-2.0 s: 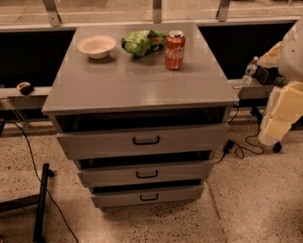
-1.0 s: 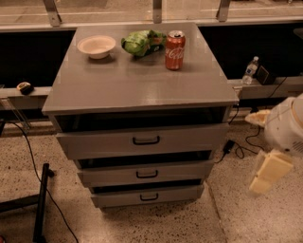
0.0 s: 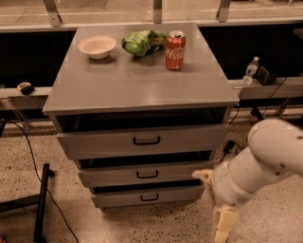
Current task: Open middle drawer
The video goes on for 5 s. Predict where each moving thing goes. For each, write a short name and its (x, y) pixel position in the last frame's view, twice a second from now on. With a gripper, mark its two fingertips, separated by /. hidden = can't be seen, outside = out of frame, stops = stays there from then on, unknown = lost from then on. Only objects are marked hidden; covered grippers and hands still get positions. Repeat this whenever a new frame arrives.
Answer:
grey drawer with black handle: (146, 170) (146, 170) (146, 170) (146, 170) (146, 170) (146, 170) (146, 170) (146, 170) (146, 170) (146, 172) (146, 178)
robot gripper: (192, 175)/(217, 241) (188, 185)/(220, 241) (185, 187)/(212, 241) (181, 181)/(204, 238) (178, 175)/(196, 233) (176, 165)/(191, 216) (171, 163)/(185, 210) (172, 162)/(182, 205) (173, 161)/(179, 197) (173, 164)/(177, 196) (172, 175)/(179, 207)

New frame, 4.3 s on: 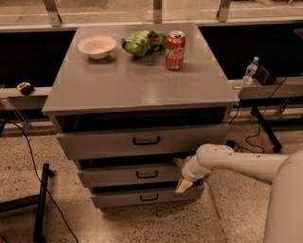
grey drawer with black handle: (146, 170) (146, 176) (147, 182) (147, 187) (147, 190) (148, 192) (148, 193) (148, 193) (148, 194) (149, 197) (149, 200)
robot gripper: (174, 160)/(177, 192) (172, 171)/(179, 203) (171, 183)/(181, 215) (171, 191)/(183, 223) (172, 191)/(185, 223) (174, 192)/(187, 224) (169, 193)/(178, 215) (160, 194)/(163, 201) (156, 201)/(157, 204) (154, 210)/(156, 214) (156, 219)/(159, 222)

